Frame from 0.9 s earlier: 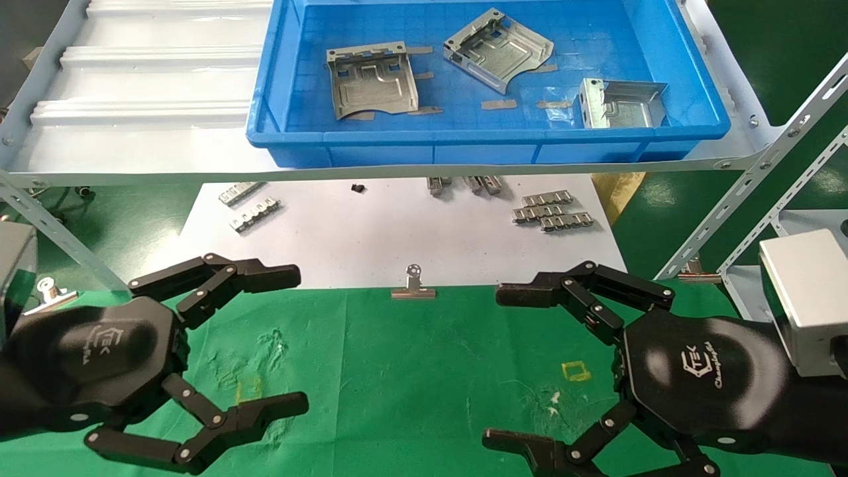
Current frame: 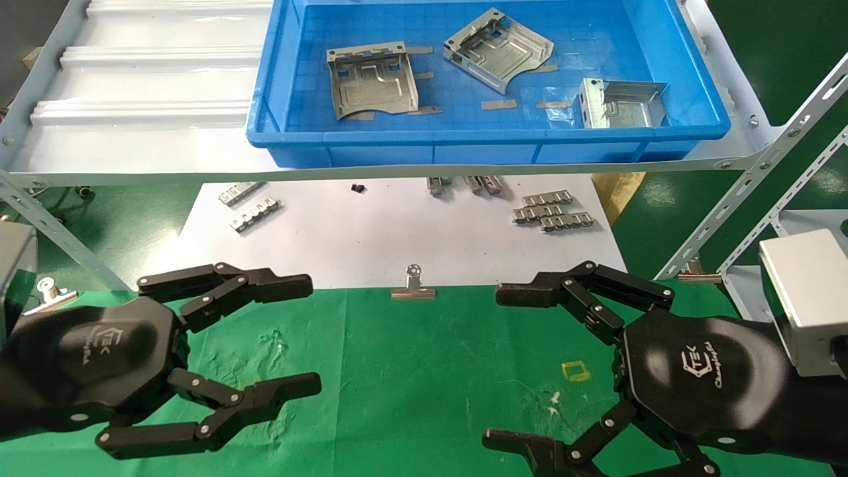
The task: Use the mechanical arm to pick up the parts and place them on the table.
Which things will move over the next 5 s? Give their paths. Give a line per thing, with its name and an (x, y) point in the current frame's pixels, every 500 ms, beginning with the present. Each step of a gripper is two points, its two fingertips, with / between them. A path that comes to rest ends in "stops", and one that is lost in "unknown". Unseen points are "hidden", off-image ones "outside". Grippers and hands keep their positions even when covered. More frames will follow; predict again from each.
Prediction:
stamped metal bracket: (498, 50) (498, 50) (498, 50) (498, 50) (498, 50) (499, 46) hidden hidden hidden (480, 5) (507, 175)
robot's left gripper: (292, 329)/(286, 245) (302, 306)/(298, 261) (305, 288)/(304, 276) (305, 284)/(304, 279) (305, 284)/(304, 279) (305, 284)/(304, 279) (305, 284)/(304, 279) (305, 284)/(304, 279) (305, 290)/(303, 274) (301, 310)/(297, 258) (292, 329)/(286, 245)
robot's right gripper: (515, 439)/(519, 322) (515, 439)/(519, 322) (493, 304)/(513, 217) (467, 76)/(508, 34) (469, 72)/(511, 38) (463, 85)/(501, 54) (465, 85)/(490, 68) (475, 81)/(483, 75) (489, 28)/(492, 25) (473, 51)/(474, 49) (506, 207)/(506, 203)

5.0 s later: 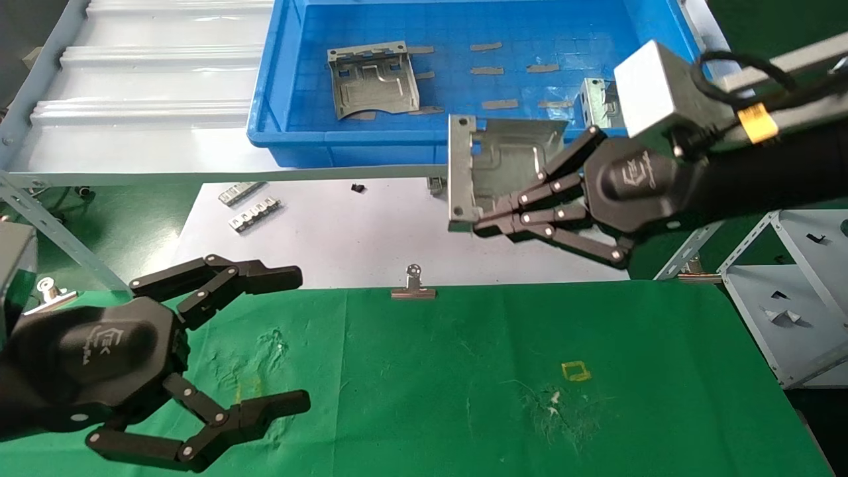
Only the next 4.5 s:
stamped metal bracket: (507, 175) (543, 299) (558, 320) (573, 340) (580, 348) stops
robot's right gripper: (506, 207)/(506, 203) (548, 348)/(547, 344) (577, 400)/(576, 397) (594, 409)/(593, 406) (589, 396)/(586, 388) (553, 356)/(549, 325) (545, 359)/(541, 305) (515, 370)/(516, 303) (498, 373)/(504, 299) (500, 388)/(508, 300)

